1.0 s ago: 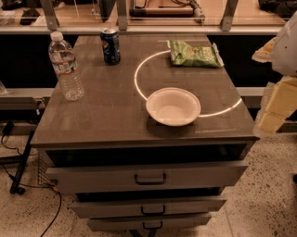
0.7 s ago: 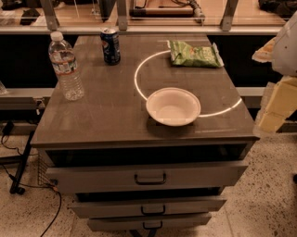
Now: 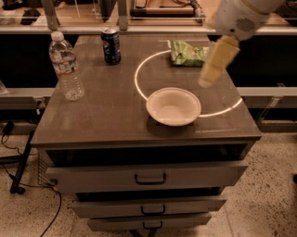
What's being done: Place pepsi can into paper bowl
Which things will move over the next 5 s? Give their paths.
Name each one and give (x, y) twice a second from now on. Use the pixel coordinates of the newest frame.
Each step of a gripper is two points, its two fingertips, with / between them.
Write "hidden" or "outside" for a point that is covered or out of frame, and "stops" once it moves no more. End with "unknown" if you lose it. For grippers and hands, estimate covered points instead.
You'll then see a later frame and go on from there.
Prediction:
blue Pepsi can: (110, 46) (110, 46) (110, 46) (110, 46) (110, 46) (110, 46) (110, 46) (111, 46) (114, 44) (115, 42) (125, 40)
robot gripper with yellow fingers: (203, 84)/(205, 25) (176, 67)/(180, 13) (170, 66)/(177, 14) (143, 53)/(160, 13) (121, 49)/(145, 16) (105, 50)/(133, 21) (100, 51)/(124, 26) (99, 49)/(117, 31) (104, 43)/(112, 35) (105, 42)/(114, 33) (115, 41)/(123, 32)

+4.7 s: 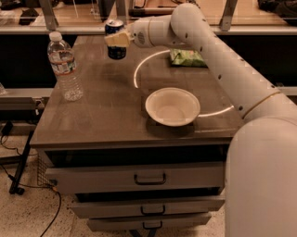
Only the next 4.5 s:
blue Pepsi can: (116, 39) (129, 40) (146, 50) (164, 65) (181, 79) (173, 88) (169, 94) (170, 97) stops
robot gripper with yellow fingers: (106, 40)/(115, 31) (119, 42)/(128, 32) (136, 53)/(144, 42) (154, 68)/(161, 55) (171, 83)/(179, 68) (163, 93)/(170, 76) (159, 100)/(166, 82) (159, 107)/(171, 82) (173, 109)/(195, 71) (186, 109)/(214, 63)

